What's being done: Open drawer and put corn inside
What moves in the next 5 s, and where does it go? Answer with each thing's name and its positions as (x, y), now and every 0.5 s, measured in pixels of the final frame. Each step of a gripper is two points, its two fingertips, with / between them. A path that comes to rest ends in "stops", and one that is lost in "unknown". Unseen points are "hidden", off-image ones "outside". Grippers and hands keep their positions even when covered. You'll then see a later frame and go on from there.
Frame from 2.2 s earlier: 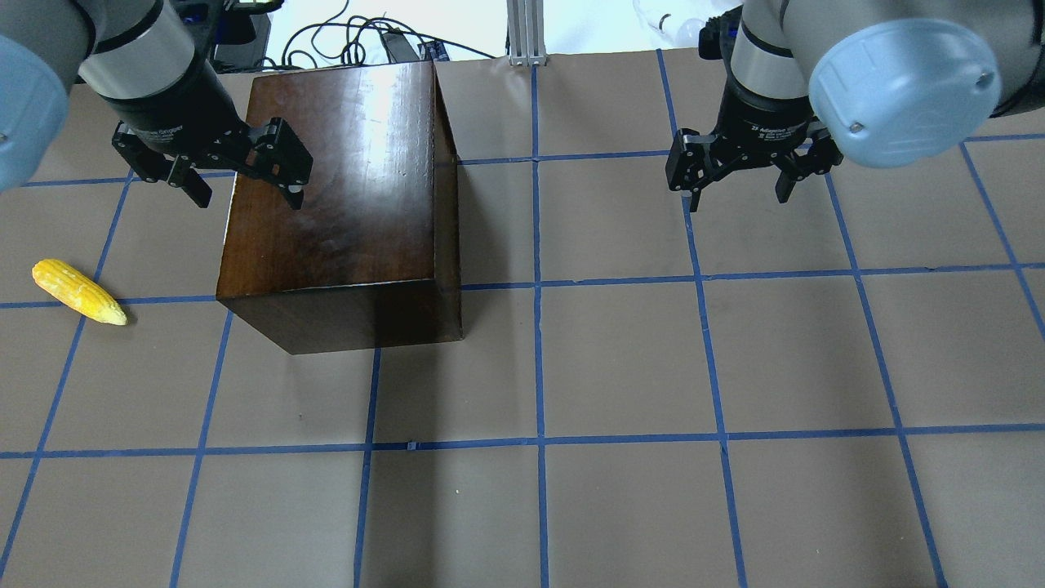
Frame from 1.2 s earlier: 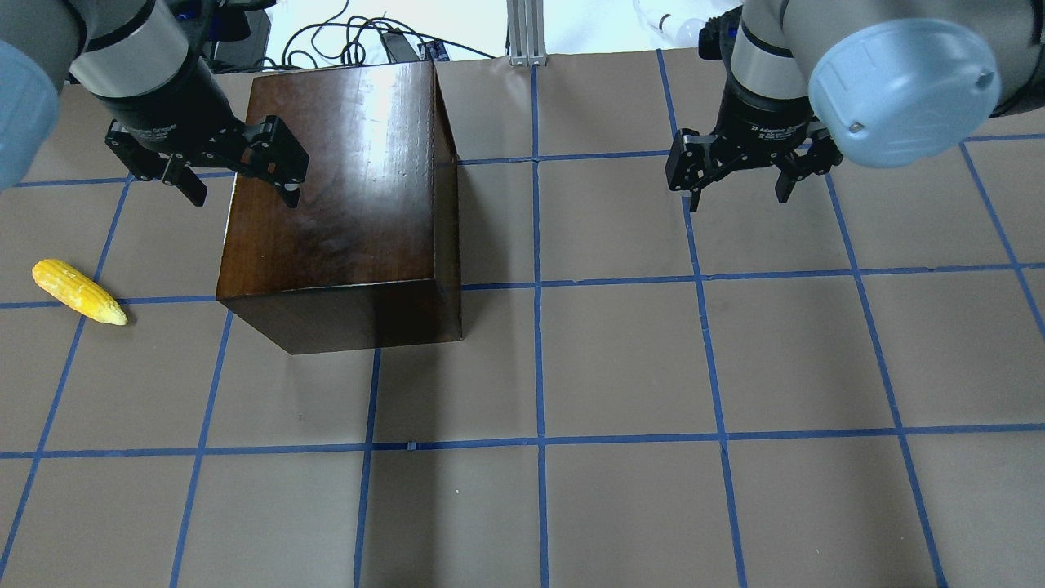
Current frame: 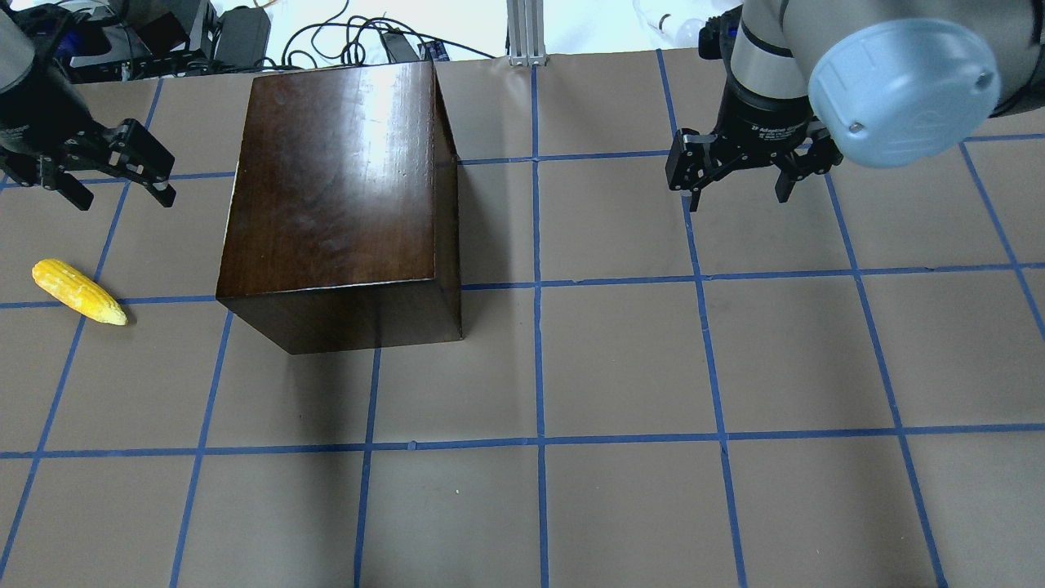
robot's left gripper: (88, 211)/(161, 206) (121, 220)/(179, 205) (147, 217)/(197, 201) (164, 219)/(210, 202) (177, 222)/(220, 205) (190, 224)/(231, 207) (200, 222)/(240, 205) (205, 223)/(245, 207) (213, 228)/(252, 211) stops

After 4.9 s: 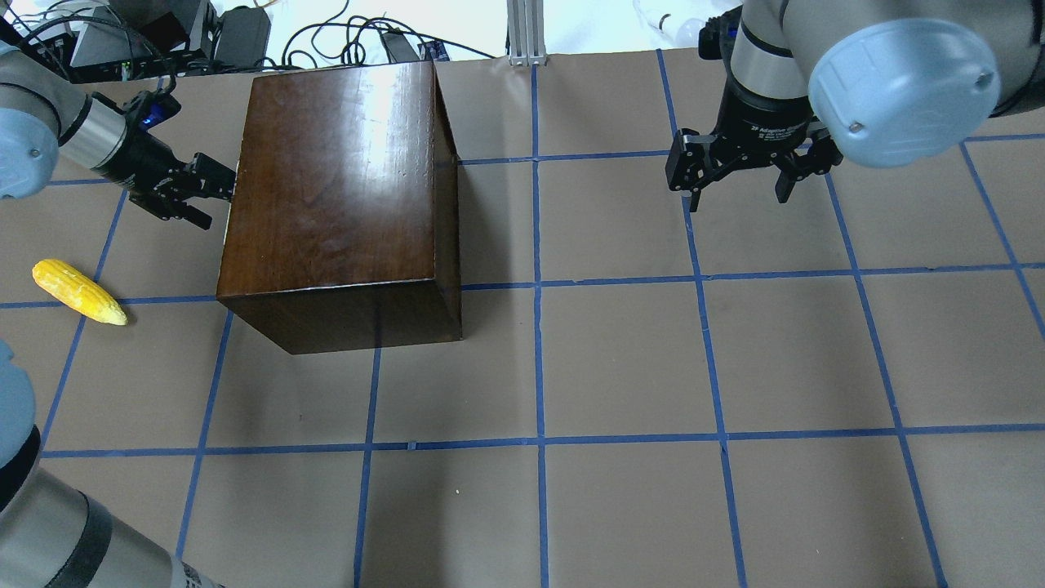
wooden drawer with white handle: hidden (255, 211) (250, 211) (242, 211) (228, 212) (216, 213) (207, 215) (201, 216) stops
robot's left gripper: (213, 224)/(253, 208) (211, 223)/(251, 208) (199, 227)/(241, 214) (186, 228)/(229, 214) (169, 230)/(214, 219) (153, 230)/(201, 220) (138, 234)/(186, 222) (131, 237)/(178, 224) (127, 239)/(174, 226) stops

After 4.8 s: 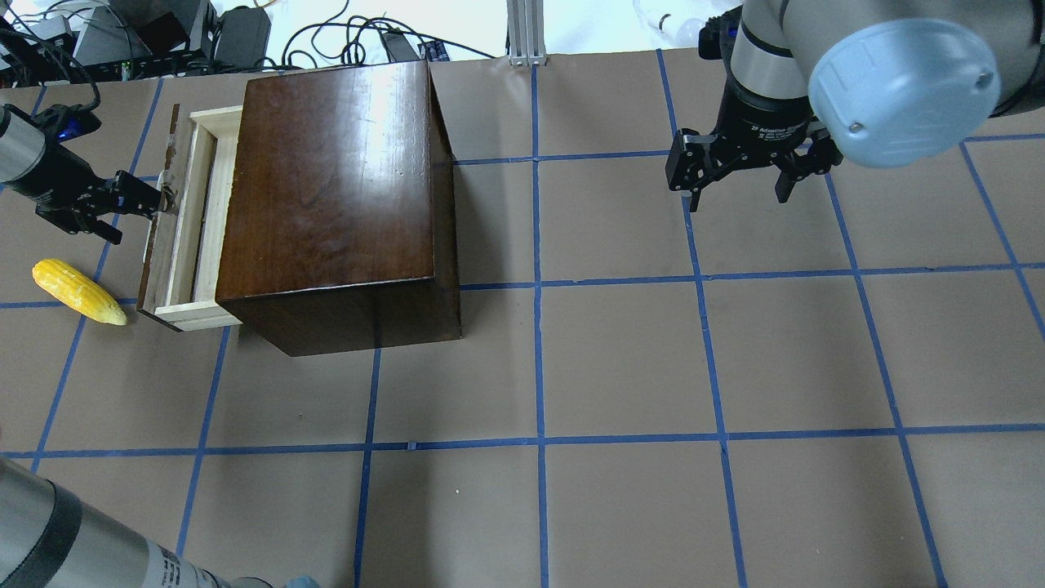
yellow corn cob: (78, 291) (78, 291) (78, 291) (78, 291) (78, 291) (78, 291) (78, 291) (77, 294) (74, 298) (67, 296) (45, 282)
robot's left gripper: (123, 240)/(170, 226) (121, 238)/(169, 225) (112, 221)/(161, 207) (54, 212)/(111, 199) outside/(58, 223) (13, 263)/(68, 247) (33, 285)/(84, 268) (43, 292)/(92, 275) (49, 289)/(89, 276) (61, 283)/(75, 279) (38, 272)/(53, 268)

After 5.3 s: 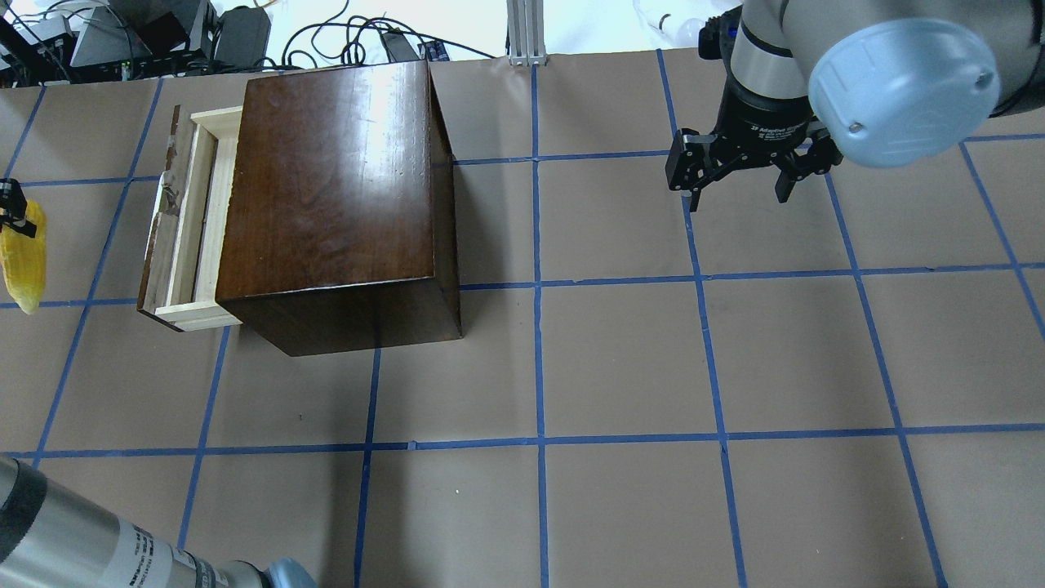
yellow corn cob: (23, 255) (26, 219) (109, 176) (168, 175) (184, 191) (192, 199) (208, 210) stops
robot's left gripper: (19, 242)/(34, 239) (35, 176)/(52, 175) (115, 145)/(132, 147) (168, 146)/(184, 149) (181, 165)/(197, 166) (186, 173)/(202, 174) (160, 165)/(214, 168) (138, 150)/(201, 154) (130, 123)/(202, 124) (189, 123)/(268, 121) (210, 161)/(295, 158)

